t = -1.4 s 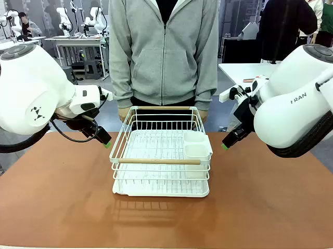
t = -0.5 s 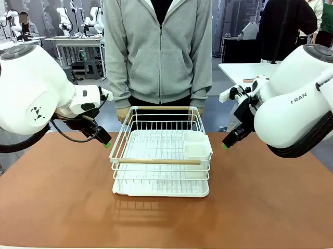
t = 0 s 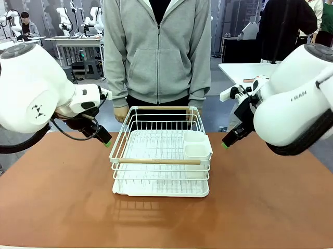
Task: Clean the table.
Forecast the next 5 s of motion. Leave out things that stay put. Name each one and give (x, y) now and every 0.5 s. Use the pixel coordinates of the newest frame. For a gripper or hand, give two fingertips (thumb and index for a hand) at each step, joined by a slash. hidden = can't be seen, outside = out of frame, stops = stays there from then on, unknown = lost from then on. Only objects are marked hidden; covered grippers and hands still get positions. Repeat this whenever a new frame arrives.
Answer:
pink lint roller: (258, 79) (258, 79) (258, 79) (258, 79) (258, 79) (258, 79) (257, 79) (243, 76) (200, 70) (195, 89) (254, 93)
hand on the left: (125, 119)/(123, 123) (126, 119)/(123, 123) (126, 119)/(123, 123) (130, 121)/(128, 125) (141, 124)/(138, 128) (154, 125)/(151, 129) (180, 116)/(177, 121) (206, 98)/(203, 104) (192, 76)/(191, 83) (148, 99)/(144, 105) (129, 113)/(126, 119)
hand on the right: (189, 118)/(191, 123) (189, 118)/(192, 123) (189, 118)/(192, 123) (195, 112)/(197, 117) (208, 97)/(211, 102) (223, 84)/(227, 88) (244, 77)/(251, 77) (241, 74)/(245, 75) (200, 68)/(198, 72) (197, 87)/(195, 92) (256, 89)/(264, 94)
robot's left gripper: (109, 145)/(91, 135) (84, 102)/(72, 114) outside outside stops
robot's right gripper: (243, 135)/(225, 146) (252, 114)/(240, 105) (330, 126)/outside outside stops

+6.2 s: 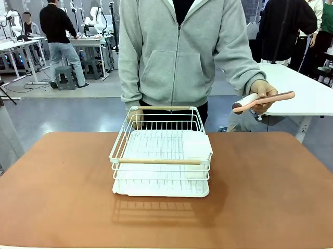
white wire dish rack: (161, 154) (161, 154) (161, 154) (161, 154) (161, 154) (161, 154) (161, 154) (161, 154) (162, 147) (160, 125) (155, 103)
hand on the left: (142, 123)/(139, 129) (129, 121)/(126, 126) (129, 121)/(125, 126) (128, 122)/(125, 128) (128, 123)/(125, 128) (127, 123)/(123, 129) (125, 124)/(122, 131) (124, 127)/(120, 138) (127, 119)/(123, 129) (132, 102)/(126, 112) (134, 85)/(127, 96)
hand on the right: (261, 97)/(270, 99) (257, 95)/(265, 97) (259, 94)/(267, 96) (263, 94)/(271, 97) (264, 95)/(272, 98) (257, 105)/(261, 112) (245, 115)/(245, 125) (209, 125)/(214, 135) (192, 122)/(203, 129) (195, 105)/(203, 114) (197, 90)/(200, 100)
robot's right gripper: outside (314, 108)/(300, 77) (291, 109)/(278, 81) (280, 110)/(269, 85) (275, 105)/(269, 93) (273, 100)/(271, 97) stops

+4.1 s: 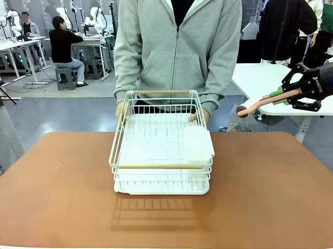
white wire dish rack: (162, 145) (159, 120) (152, 101) (133, 91) (124, 85) (133, 83) (141, 82) (140, 83) stops
pink lint roller: (263, 103) (263, 103) (263, 104) (255, 109) (236, 123) (227, 129) (218, 132) (199, 141) (197, 143) (189, 146) (165, 146)
red paper scrap: hidden hidden (171, 163) (171, 163) (171, 163) (171, 163) (171, 163) (171, 163) (171, 163) (171, 163) (154, 162)
hand on the left: (128, 117)/(124, 126) (133, 98)/(127, 109) (132, 84)/(125, 94) (120, 79)/(113, 87) (113, 74)/(106, 82) (120, 72)/(113, 80) (127, 71)/(120, 79) (129, 71)/(121, 79) (128, 71)/(121, 79) stops
hand on the right: (190, 120)/(202, 128) (196, 101)/(204, 110) (194, 90)/(196, 100) (172, 88)/(172, 96) (159, 80)/(160, 89) (167, 77)/(168, 86) (175, 77)/(176, 86) stops
robot's right gripper: (273, 102)/(271, 96) (273, 102)/(271, 96) (273, 102)/(271, 96) (274, 101)/(269, 97) (239, 116)/(234, 114) (237, 119)/(232, 117) (223, 127)/(219, 125) (207, 134)/(202, 132) (205, 138)/(201, 136) (201, 140)/(196, 138) (166, 141)/(162, 139)

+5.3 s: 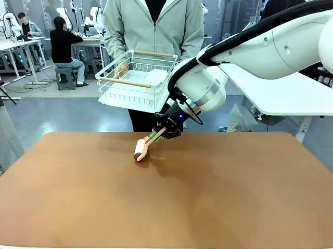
white wire dish rack: (138, 82) (140, 83) (142, 83) (147, 84) (151, 90) (153, 100) (155, 110) (156, 126) (158, 143) (159, 149) (159, 149)
pink lint roller: (146, 146) (173, 137) (199, 127) (253, 126) (281, 127) stops
red paper scrap: (137, 162) (167, 155) (197, 149) (255, 151) (285, 154) stops
hand on the left: (125, 71)/(119, 78) (127, 71)/(120, 79) (128, 71)/(121, 79) (132, 72)/(125, 80) (135, 77)/(128, 85) (136, 86)/(128, 95) (137, 95)/(128, 104) (130, 105)/(124, 114) (122, 116)/(121, 124) (123, 117)/(122, 124) (129, 114)/(125, 119)
hand on the right: (173, 78)/(173, 87) (174, 78)/(175, 87) (176, 78)/(176, 88) (181, 79)/(181, 88) (184, 83)/(186, 92) (184, 89)/(189, 97) (184, 95)/(193, 103) (190, 104)/(196, 112) (196, 114)/(200, 122) (205, 118)/(207, 126) (211, 120)/(212, 126)
robot's right gripper: (154, 141)/(151, 138) (157, 129)/(153, 126) (200, 112)/(195, 110) (276, 107)/(269, 107) (290, 116)/(283, 116) (289, 113)/(281, 113) stops

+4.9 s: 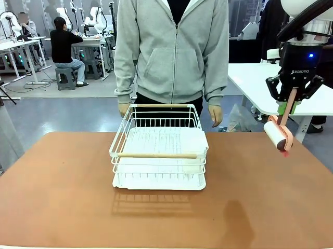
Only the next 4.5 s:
pink lint roller: (280, 127) (280, 127) (272, 123) (265, 126) (262, 135) (258, 145) (257, 151) (259, 156) (261, 161) (261, 162)
red paper scrap: (285, 154) (285, 154) (263, 144) (249, 143) (245, 150) (241, 156) hidden hidden hidden hidden
red paper scrap: hidden hidden (274, 130) (272, 135) (268, 144) (264, 153) hidden hidden hidden hidden
hand on the right: (213, 120)/(214, 127) (202, 120)/(204, 125) (197, 119)/(199, 124) stops
robot's right gripper: (289, 113)/(281, 113) (289, 113)/(281, 113) (284, 111)/(277, 109) (264, 114)/(261, 110) (262, 135)/(260, 131) (261, 141)/(259, 137) (266, 146)/(257, 129) (271, 149)/(262, 133) (275, 148)/(264, 132) (275, 148)/(264, 131)

